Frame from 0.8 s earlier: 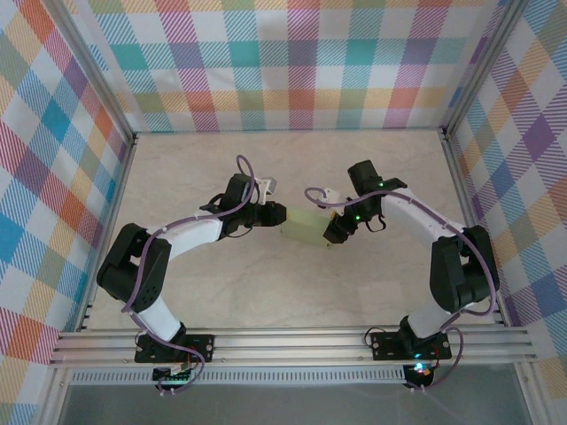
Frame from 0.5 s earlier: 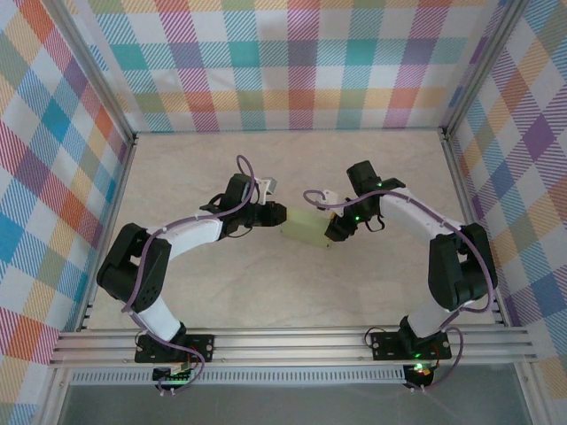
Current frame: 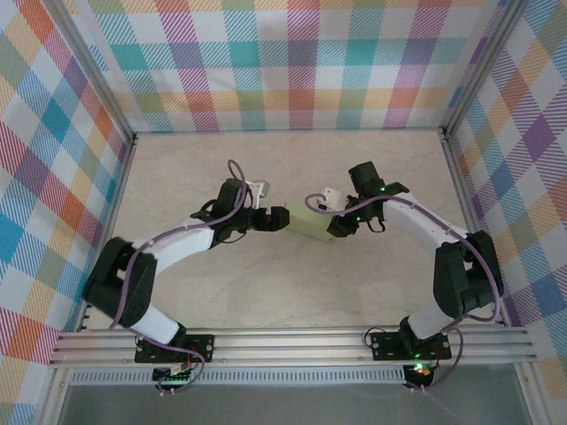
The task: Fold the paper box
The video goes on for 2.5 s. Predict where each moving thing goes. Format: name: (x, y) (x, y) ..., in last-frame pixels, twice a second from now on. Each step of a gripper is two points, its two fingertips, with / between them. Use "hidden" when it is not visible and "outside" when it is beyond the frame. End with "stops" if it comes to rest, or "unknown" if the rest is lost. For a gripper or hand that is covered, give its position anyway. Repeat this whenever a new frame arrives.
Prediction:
green paper box: (310, 222) (309, 182) stops
robot's left gripper: (268, 215)/(288, 216) (230, 209)/(255, 206) (218, 208)/(246, 205) (184, 212)/(216, 213) (184, 214)/(213, 214) (182, 213)/(211, 211)
robot's right gripper: (329, 228)/(333, 217) (325, 194)/(330, 183) (320, 200)/(333, 173) (367, 194)/(398, 185) (371, 211)/(399, 209) (370, 207)/(399, 205)

